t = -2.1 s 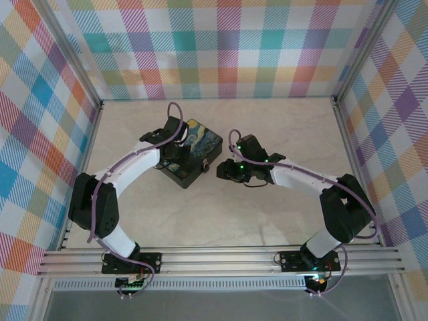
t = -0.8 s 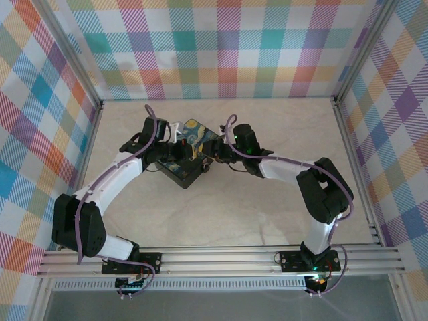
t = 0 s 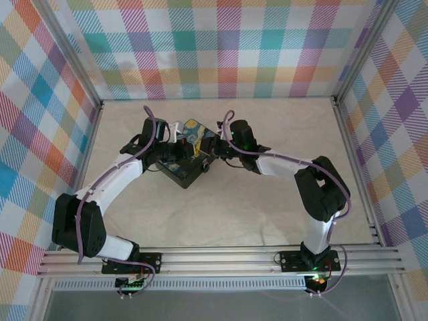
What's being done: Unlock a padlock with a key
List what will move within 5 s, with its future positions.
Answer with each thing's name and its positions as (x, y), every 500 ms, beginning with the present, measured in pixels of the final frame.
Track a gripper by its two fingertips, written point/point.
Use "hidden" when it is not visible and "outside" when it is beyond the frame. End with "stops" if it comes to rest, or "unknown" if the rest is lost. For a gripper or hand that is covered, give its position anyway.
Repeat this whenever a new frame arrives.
robot's left gripper: (194, 149)/(194, 149) (189, 147)/(191, 147) (176, 147)/(180, 146) (163, 151)/(166, 149) (160, 152)/(163, 150) (154, 150)/(157, 147) (153, 148)/(157, 146) (164, 154)/(168, 152) (173, 153)/(176, 150) (177, 154)/(180, 151) (175, 147)/(179, 144)
robot's right gripper: (197, 143)/(198, 144) (194, 143)/(194, 143) (193, 140)/(194, 140) (190, 148)/(191, 148) (183, 151)/(189, 149) (183, 158)/(191, 152) (186, 156)/(190, 152) (191, 155)/(193, 154) (192, 158)/(193, 157) (190, 159)/(193, 156) (188, 155)/(192, 150)

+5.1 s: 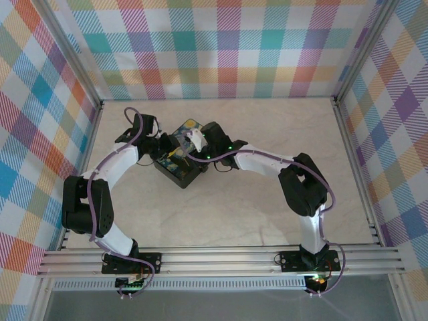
robot's left gripper: (175, 147)/(178, 144) (173, 148)/(177, 145) (173, 150)/(176, 147) (172, 153)/(178, 149) (170, 154)/(177, 147) (159, 151)/(166, 143) stops
robot's right gripper: (187, 156)/(192, 151) (186, 157)/(188, 155) (184, 156)/(184, 156) (183, 154)/(183, 154) (181, 149)/(181, 149) (181, 147)/(184, 145) (189, 153)/(196, 149) (194, 158)/(202, 155) (190, 163)/(197, 162) (190, 167)/(196, 166) (190, 166)/(193, 165)

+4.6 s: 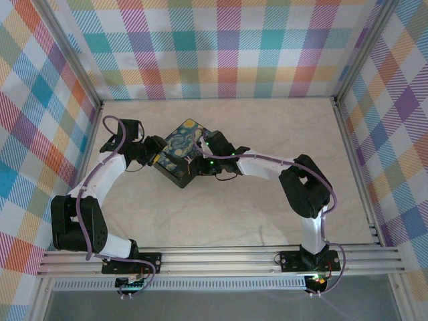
small silver keys on a ring: (187, 159) (187, 159) (187, 159) (187, 159) hidden hidden hidden hidden hidden (185, 148) (183, 148)
robot's left gripper: (157, 153)/(164, 145) (157, 153)/(164, 145) (159, 154)/(166, 146) (160, 154)/(167, 146) (161, 161)/(170, 153) (159, 160)/(167, 152) (157, 160)/(165, 151) (159, 161)/(168, 152) (165, 157)/(172, 148) (170, 147)/(174, 141) (175, 152)/(178, 149)
robot's right gripper: (190, 168)/(196, 167) (190, 165)/(193, 165) (190, 166)/(192, 166) (190, 158)/(196, 157) (187, 158)/(196, 153) (186, 161)/(194, 155) (191, 157)/(194, 154) (189, 154)/(189, 154) (189, 154)/(189, 154) (185, 145)/(185, 145) (187, 145)/(187, 145)

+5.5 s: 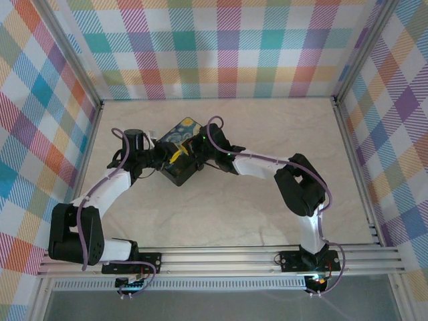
small silver keys on a ring: (180, 148) (179, 148) (177, 149) (182, 149) (197, 150) (211, 152) (215, 156) (216, 159) stops
robot's left gripper: (179, 150)/(180, 148) (178, 149)/(180, 147) (178, 147)/(178, 147) (175, 147)/(175, 147) (183, 147)/(183, 147) (204, 151)/(204, 151) (211, 156)/(211, 156) stops
robot's right gripper: (183, 142)/(183, 142) (181, 143)/(181, 143) (180, 144)/(180, 144) (184, 150)/(187, 154) (208, 146)/(213, 149) (215, 153)/(220, 149) (217, 157)/(220, 153) (219, 156)/(222, 152) (217, 157)/(219, 154) (216, 154)/(218, 152) (217, 158)/(217, 158)

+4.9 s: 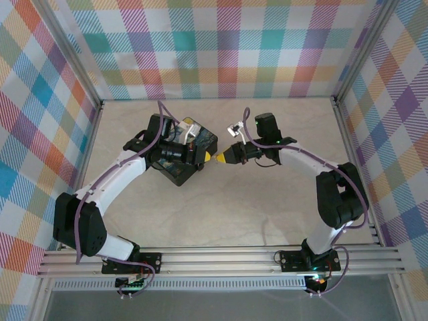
small silver keys on a ring: (215, 159) (216, 161) (216, 161) (217, 163) (219, 166) (221, 169) (214, 167) (206, 165) (199, 164) stops
robot's left gripper: (210, 157)/(210, 157) (210, 157)/(210, 157) (211, 157)/(211, 157) (209, 157)/(213, 158) (198, 154)/(208, 152) (192, 160)/(202, 152) (196, 165)/(203, 153) (197, 164)/(201, 154) (193, 162)/(196, 156) (194, 159)/(194, 159) (191, 155)/(191, 155)
robot's right gripper: (217, 157)/(217, 156) (218, 157)/(218, 157) (217, 158)/(218, 157) (218, 159)/(218, 159) (221, 159)/(221, 159) (226, 164)/(226, 164) (213, 163)/(213, 163) (206, 162)/(207, 161) (202, 162)/(202, 161) (198, 163)/(199, 161) (201, 162)/(210, 155)

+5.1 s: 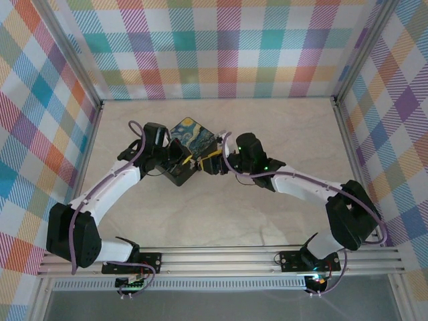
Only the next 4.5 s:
small silver keys on a ring: (198, 162) (191, 160) (190, 155) (191, 152) (193, 152) (195, 153) (197, 154) (233, 158) (245, 161) (244, 161)
robot's left gripper: (190, 153)/(190, 153) (192, 143)/(192, 143) (191, 142)/(191, 142) (192, 143)/(192, 143) (192, 143)/(192, 143) (193, 142)/(194, 141) (186, 150)/(193, 141) (190, 163)/(204, 154) (199, 168)/(217, 161) (179, 170)/(197, 162)
robot's right gripper: (201, 159)/(209, 154) (189, 155)/(194, 158) (193, 150)/(195, 153) (194, 147)/(196, 150) (195, 148)/(196, 149) (197, 147)/(197, 147) (202, 150)/(202, 150) (239, 154)/(239, 154) (250, 160)/(250, 160) (250, 162)/(250, 162)

